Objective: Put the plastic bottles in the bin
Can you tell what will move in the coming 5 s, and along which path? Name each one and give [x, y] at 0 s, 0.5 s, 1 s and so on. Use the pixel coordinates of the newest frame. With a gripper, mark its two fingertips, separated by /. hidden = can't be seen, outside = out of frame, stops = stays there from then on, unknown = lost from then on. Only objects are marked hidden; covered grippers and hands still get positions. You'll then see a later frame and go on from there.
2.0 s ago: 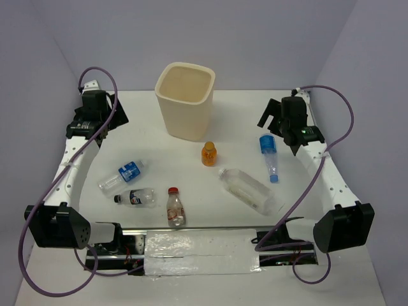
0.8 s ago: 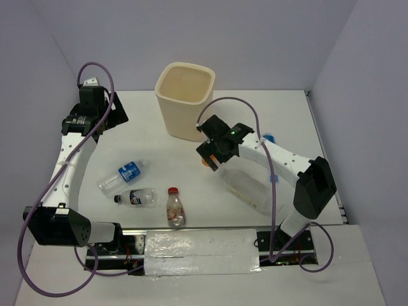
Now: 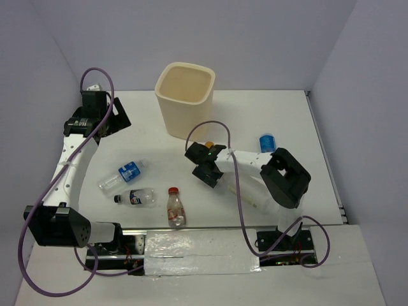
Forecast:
large clear bottle with white cap: [249, 192] [249, 190] [244, 182] [229, 150] [212, 81] [181, 64] [183, 87] [184, 95] [186, 91] [183, 93] [183, 93]
blue-label bottle with blue cap: [270, 157] [270, 157] [270, 157] [270, 157] [270, 157] [270, 157] [270, 157] [270, 157] [270, 157] [268, 154] [249, 108]
robot's right gripper: [216, 181]/[228, 164] [219, 179]/[229, 165] [221, 172]/[227, 164] [210, 130]/[219, 123] [207, 45]/[223, 41] [172, 30]/[186, 27] [167, 43]/[193, 38] [258, 74]/[284, 82] [266, 148]/[286, 157] [263, 150]/[282, 155] [267, 147]/[273, 148]

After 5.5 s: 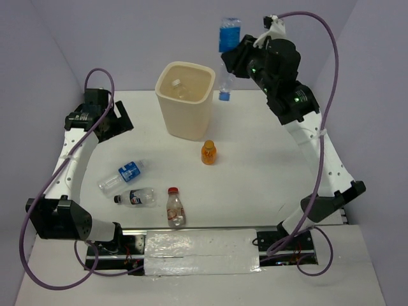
blue-label bottle with blue cap: [228, 57] [192, 63] [188, 82] [192, 90] [194, 91] [194, 91] [194, 91] [194, 91] [194, 91] [195, 90] [198, 90]
small orange bottle: [209, 154] [209, 154] [209, 154] [209, 154] [209, 154] [209, 154] [209, 154] [210, 139] [205, 96] [190, 61] hidden
robot's right gripper: [224, 55]/[231, 56] [179, 61]/[186, 61] [177, 72]/[196, 74] [206, 55]/[232, 55] [212, 142]/[233, 139] [202, 148]/[223, 144] [204, 145]/[220, 142] [208, 145]/[217, 143] [209, 85]/[221, 84] [187, 63]/[199, 63] [185, 82]/[209, 80]

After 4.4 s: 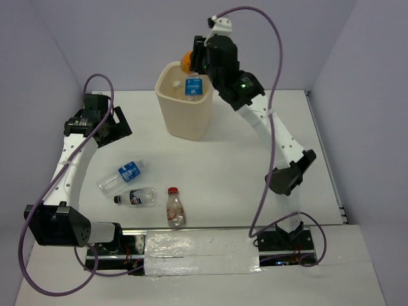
clear bottle with red cap: [175, 208] [175, 208] [175, 208] [175, 208] [179, 207] [173, 162] [177, 97] [183, 81] [189, 89] [193, 90] [193, 89]
robot's left gripper: [106, 143]/[128, 133] [105, 143]/[127, 134] [103, 143]/[125, 133] [103, 149]/[124, 139] [103, 151]/[125, 141] [104, 150]/[125, 140] [105, 153]/[126, 142] [104, 155]/[126, 145] [102, 170]/[122, 157] [109, 177]/[127, 162] [126, 208]/[137, 188]
robot's right gripper: [191, 55]/[203, 56] [182, 79]/[205, 77] [187, 178]/[208, 172] [166, 195]/[186, 189] [170, 198]/[183, 193] [171, 174]/[181, 170] [187, 59]/[200, 60] [178, 53]/[196, 55] [175, 47]/[201, 49] [190, 70]/[216, 69] [194, 98]/[219, 95]

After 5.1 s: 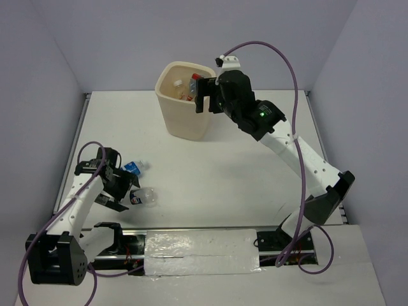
dark-label bottle with black cap: [136, 197] [136, 197] [136, 202] [133, 151] [145, 67] [168, 78] [175, 90] stops
robot's left gripper: [127, 208]/[137, 187] [133, 207]/[140, 186] [133, 207]/[137, 193] [130, 155]/[137, 142] [143, 63]/[156, 58] [171, 72]/[184, 69] [157, 75]/[179, 72] [112, 154]/[135, 151] [114, 169]/[135, 171] [117, 172]/[137, 176] [117, 169]/[135, 173]
robot's right gripper: [196, 99]/[221, 96] [197, 108]/[222, 104] [197, 110]/[221, 106] [197, 111]/[221, 107] [227, 101]/[254, 101] [235, 115]/[263, 115] [231, 116]/[258, 115] [226, 120]/[252, 119] [224, 121]/[249, 119] stops

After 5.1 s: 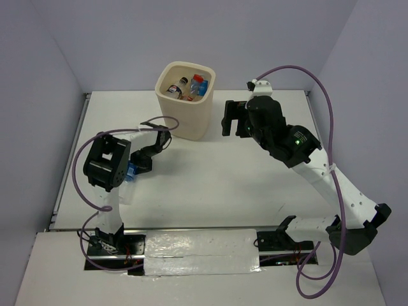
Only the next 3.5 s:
blue-label bottle with white cap: [128, 179] [132, 166] [146, 98] [175, 53] [182, 73] [185, 84] [181, 88] [182, 88]
robot's left gripper: [116, 169]/[134, 173] [123, 156]/[139, 156] [125, 66]/[145, 61] [166, 44]/[181, 41] [175, 72]/[189, 69] [178, 79]/[197, 77] [158, 51]/[181, 51] [108, 101]/[135, 95]
robot's right gripper: [223, 121]/[248, 120] [223, 121]/[248, 119] [225, 119]/[250, 118] [230, 118]/[256, 118] [228, 118]/[255, 118] [227, 118]/[253, 118] [239, 117]/[267, 118] [266, 131]/[290, 139]

